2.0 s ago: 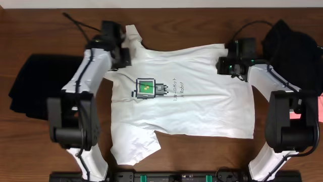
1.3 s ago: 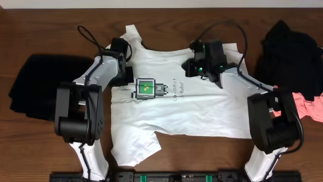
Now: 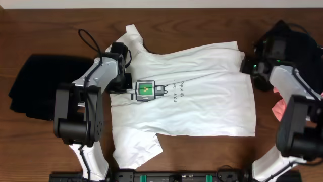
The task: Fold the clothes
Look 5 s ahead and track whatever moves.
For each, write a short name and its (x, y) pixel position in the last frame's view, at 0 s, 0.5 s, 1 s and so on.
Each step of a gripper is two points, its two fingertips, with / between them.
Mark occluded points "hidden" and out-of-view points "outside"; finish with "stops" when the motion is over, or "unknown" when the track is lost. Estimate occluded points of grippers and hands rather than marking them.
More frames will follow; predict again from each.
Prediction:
robot's left gripper: (122, 91)/(122, 91) (122, 91)/(122, 91) (122, 93)/(122, 93) (122, 71)/(125, 71) (132, 51)/(141, 47) (137, 47)/(145, 42) (142, 35)/(142, 34) (155, 34)/(161, 34) (138, 44)/(147, 43) (127, 51)/(127, 51) (117, 46)/(117, 46)
robot's right gripper: (244, 64)/(244, 64) (235, 60)/(235, 60) (247, 60)/(247, 60) (250, 53)/(256, 55) (247, 54)/(259, 59) (242, 66)/(254, 70) (242, 68)/(253, 72) (242, 69)/(252, 73) (240, 70)/(250, 74) stops

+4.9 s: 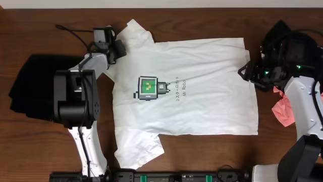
white T-shirt with robot print: (177, 89) (176, 89) (176, 89) (176, 89) (176, 89) (176, 89) (176, 89) (177, 91) (177, 90) (183, 91) (184, 91)
robot's left gripper: (119, 47)/(119, 47) (108, 47)/(119, 44) (105, 74)/(111, 72) (95, 88)/(99, 86) (107, 83)/(115, 80) (109, 84)/(119, 80) (114, 85)/(118, 84) (113, 95)/(113, 94) (109, 84)/(109, 84) (100, 90)/(107, 88) (113, 73)/(114, 73)
robot's right gripper: (239, 71)/(249, 75) (229, 74)/(236, 75) (213, 89)/(223, 89) (225, 94)/(229, 94) (248, 95)/(251, 96) (236, 87)/(242, 89) (217, 90)/(218, 90) (223, 93)/(223, 93) (226, 93)/(226, 93) (225, 93)/(236, 94) (226, 89)/(228, 89)

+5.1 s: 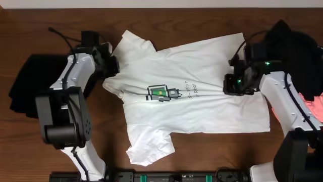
robot's left gripper: (116, 71)/(117, 70) (125, 61)/(125, 61) (124, 50)/(125, 50) (106, 65)/(120, 63) (78, 78)/(90, 74) (97, 96)/(111, 91) (112, 100)/(123, 96) (125, 98)/(134, 96) (126, 109)/(126, 108) (106, 115)/(107, 115) (104, 98)/(117, 92)
robot's right gripper: (224, 90)/(224, 90) (218, 88)/(218, 88) (219, 89)/(219, 89) (216, 89)/(227, 90) (215, 92)/(231, 94) (220, 93)/(226, 93) (212, 100)/(213, 100) (216, 106)/(217, 106) (222, 106)/(223, 107) (224, 107)/(224, 107) (225, 107)/(226, 108)

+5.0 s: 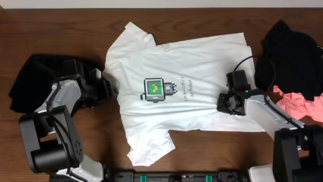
white T-shirt with robot print: (181, 87) (178, 89) (176, 91) stops
robot's left gripper: (104, 98)/(117, 92) (125, 94)/(126, 93) (113, 104)/(113, 104) (99, 101)/(101, 100) (103, 96)/(114, 93) (114, 107)/(114, 107) (100, 92)/(107, 91) (109, 108)/(118, 107) (119, 109)/(121, 109) (111, 103)/(112, 103) (103, 101)/(108, 99)

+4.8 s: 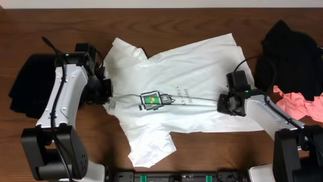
white T-shirt with robot print: (176, 93) (176, 93) (176, 93) (181, 90) (185, 88) (190, 84) (194, 82) stops
robot's left gripper: (105, 102)/(109, 101) (110, 88)/(110, 87) (113, 82)/(113, 82) (106, 75)/(108, 75) (107, 83)/(110, 83) (105, 82)/(113, 81) (124, 78)/(124, 78) (141, 99)/(141, 99) (140, 129)/(141, 129) (137, 108)/(138, 108) (133, 73)/(134, 73)
robot's right gripper: (225, 108)/(226, 109) (225, 108)/(225, 108) (216, 64)/(216, 64) (205, 62)/(205, 62) (209, 52)/(209, 52) (237, 46)/(237, 46) (216, 42)/(223, 43) (213, 33)/(222, 33) (214, 34)/(223, 34) (212, 40)/(221, 40) (211, 53)/(221, 53)

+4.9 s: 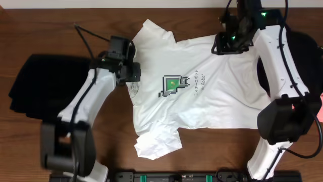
robot's left gripper: (134, 72)/(135, 72) (125, 69)/(125, 69) (123, 57)/(124, 57) (119, 59)/(119, 59) (118, 59)/(118, 59) (110, 55)/(110, 55) (107, 60)/(112, 59) (122, 81)/(127, 80) (126, 76)/(126, 76) (107, 67)/(113, 65) (126, 84)/(133, 83)
robot's right gripper: (212, 52)/(221, 51) (212, 53)/(220, 53) (206, 55)/(215, 54) (187, 67)/(189, 66) (180, 93)/(180, 93) (185, 100)/(185, 100) stops

